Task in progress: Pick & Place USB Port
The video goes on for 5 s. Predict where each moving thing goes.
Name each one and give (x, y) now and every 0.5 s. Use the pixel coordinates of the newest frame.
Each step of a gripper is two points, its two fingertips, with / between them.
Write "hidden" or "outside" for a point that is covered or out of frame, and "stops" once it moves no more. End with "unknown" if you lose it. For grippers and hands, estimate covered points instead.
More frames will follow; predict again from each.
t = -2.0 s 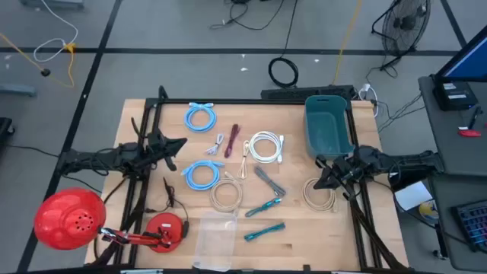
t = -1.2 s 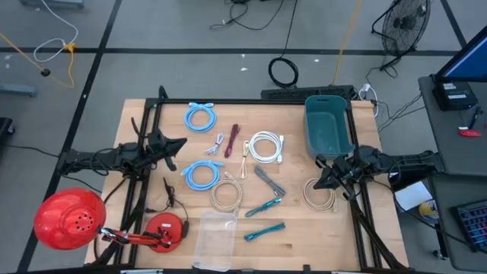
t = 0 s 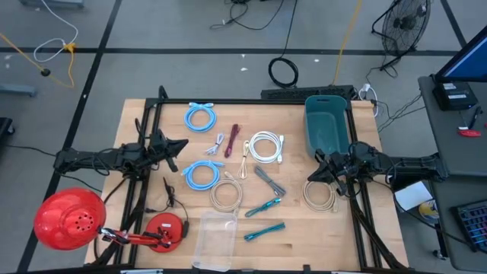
robot's left gripper: (189, 141)/(189, 141) (189, 141)/(189, 141) (189, 141)/(189, 141) (189, 141)/(189, 141) (189, 141)/(189, 141) (189, 141)/(189, 141) (184, 134)/(184, 134) (174, 126)/(174, 127) (179, 130)/(179, 130) (177, 119)/(177, 119) (187, 115)/(187, 115)
robot's right gripper: (307, 181)/(307, 181) (307, 181)/(307, 181) (307, 181)/(307, 181) (307, 181)/(307, 181) (307, 181)/(307, 181) (307, 181)/(307, 181) (308, 169)/(308, 169) (324, 153)/(324, 153) (315, 156)/(315, 156) (315, 148)/(315, 148) (315, 144)/(315, 144)

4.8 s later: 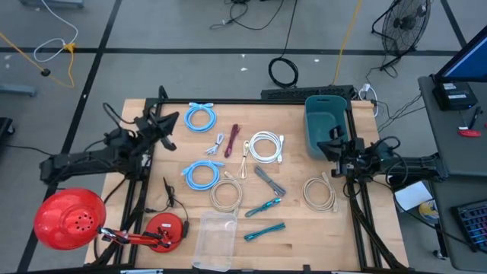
robot's left gripper: (181, 113)/(181, 114) (183, 109)/(184, 109) (182, 106)/(182, 106) (186, 107)/(186, 107) (189, 111)/(190, 111) (183, 83)/(184, 83) (193, 77)/(193, 77) (188, 94)/(188, 94) (195, 113)/(196, 113) (191, 121)/(191, 121) (201, 127)/(201, 128)
robot's right gripper: (313, 147)/(313, 147) (321, 133)/(321, 133) (311, 116)/(311, 116) (268, 116)/(272, 110) (244, 133)/(246, 124) (235, 148)/(237, 138) (250, 145)/(252, 136) (256, 145)/(258, 136) stops

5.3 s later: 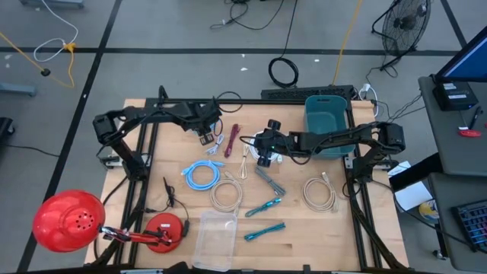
coiled light blue cable: (200, 117) (200, 117) (200, 117) (203, 113) (206, 109) (210, 108) (216, 120) stops
robot's left gripper: (202, 121)/(204, 127) (199, 122)/(204, 130) (199, 127)/(203, 135) (203, 133)/(203, 134) (209, 126)/(209, 126) (215, 121)/(215, 122) (223, 136)/(223, 137) stops
robot's right gripper: (254, 143)/(256, 135) (254, 143)/(256, 135) (254, 143)/(256, 135) (254, 143)/(256, 135) (250, 144)/(253, 136) (242, 142)/(246, 134) (241, 129)/(244, 123) (239, 130)/(244, 122) (237, 122)/(242, 116) (225, 126)/(230, 121) (222, 134)/(227, 126)

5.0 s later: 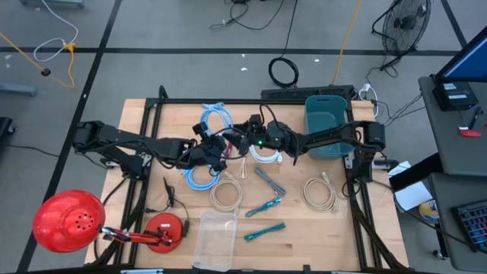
coiled light blue cable: (217, 122) (218, 123) (217, 123) (219, 122) (218, 132) (255, 141) (275, 158) (274, 157) (274, 157) (274, 156) (277, 159)
robot's left gripper: (223, 137)/(224, 138) (224, 139)/(224, 140) (224, 139)/(225, 140) (213, 131)/(216, 135) (196, 127)/(197, 128) (190, 126)/(191, 126) (198, 127)/(198, 127) (228, 137)/(228, 137) (233, 152)/(231, 156) (256, 154)/(251, 166) (254, 155)/(247, 166)
robot's right gripper: (222, 134)/(227, 126) (223, 132)/(227, 126) (225, 128)/(227, 126) (226, 128)/(227, 127) (228, 136)/(229, 135) (269, 147)/(269, 146) (291, 162)/(290, 160) stops

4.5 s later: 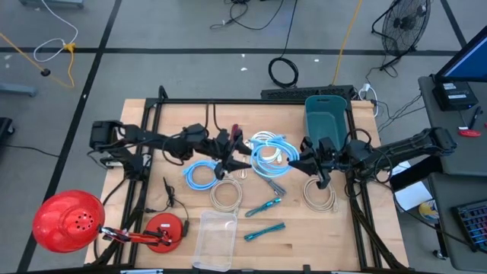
coiled light blue cable: (274, 156) (277, 159) (280, 163) (281, 157) (281, 149) (281, 141) (282, 141) (282, 143) (281, 143) (277, 142) (273, 143)
robot's left gripper: (256, 154)/(251, 166) (254, 155)/(247, 166) (255, 142)/(251, 152) (253, 146)/(247, 156) (261, 150)/(254, 161) (261, 149)/(255, 160) (261, 152)/(255, 163) (261, 140)/(256, 152) (260, 149)/(253, 161) (259, 149)/(251, 160) (262, 139)/(256, 149)
robot's right gripper: (289, 162)/(288, 161) (290, 164)/(290, 163) (297, 168)/(296, 167) (297, 164)/(296, 163) (297, 164)/(297, 163) (295, 151)/(294, 150) (294, 147)/(293, 146) (296, 150)/(295, 149) (296, 150)/(295, 149) (289, 149)/(288, 148) (283, 151)/(283, 150)

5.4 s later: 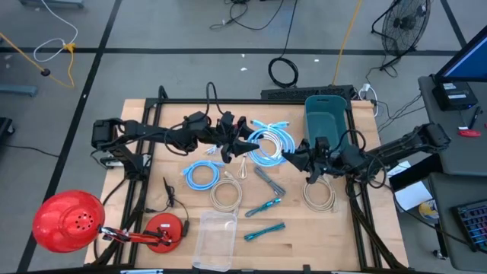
robot's left gripper: (263, 137)/(259, 146) (263, 135)/(260, 144) (260, 143)/(259, 145) (261, 141)/(260, 142) (262, 141)/(262, 141) (261, 137)/(261, 137) (261, 139)/(261, 140) (261, 136)/(261, 137) (261, 138)/(261, 138) (262, 142)/(262, 142) (249, 150)/(245, 154)
robot's right gripper: (282, 153)/(282, 152) (285, 155)/(284, 154) (285, 156)/(284, 155) (287, 158)/(286, 154) (291, 157)/(292, 147) (290, 146)/(295, 139) (290, 140)/(291, 135) (284, 141)/(285, 135) (281, 137)/(282, 134) (281, 138)/(281, 137) (287, 140)/(287, 139)

